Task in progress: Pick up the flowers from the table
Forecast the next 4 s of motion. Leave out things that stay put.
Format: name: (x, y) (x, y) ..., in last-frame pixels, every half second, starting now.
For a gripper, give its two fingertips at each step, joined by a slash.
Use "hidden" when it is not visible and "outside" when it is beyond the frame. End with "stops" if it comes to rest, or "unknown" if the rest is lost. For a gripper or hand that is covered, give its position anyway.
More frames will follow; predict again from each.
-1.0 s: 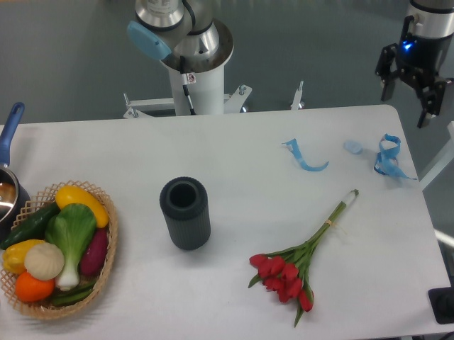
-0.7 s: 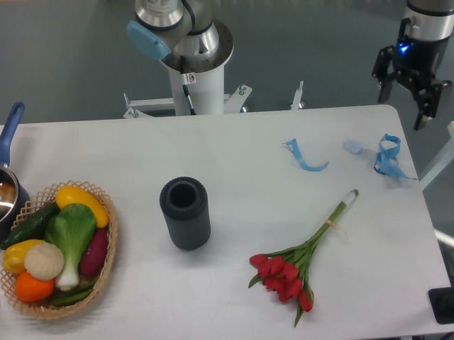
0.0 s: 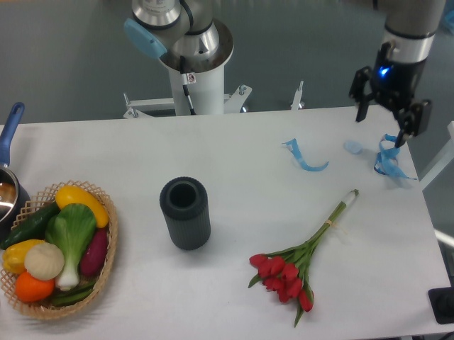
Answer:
gripper: (398, 143)/(361, 120) (358, 191)/(322, 166) (342, 234)/(307, 210) (338, 245)/(305, 222) (333, 245)/(302, 222) (332, 247)/(304, 227) (324, 242)/(313, 234) (322, 240)/(319, 238) (317, 237)/(313, 235)

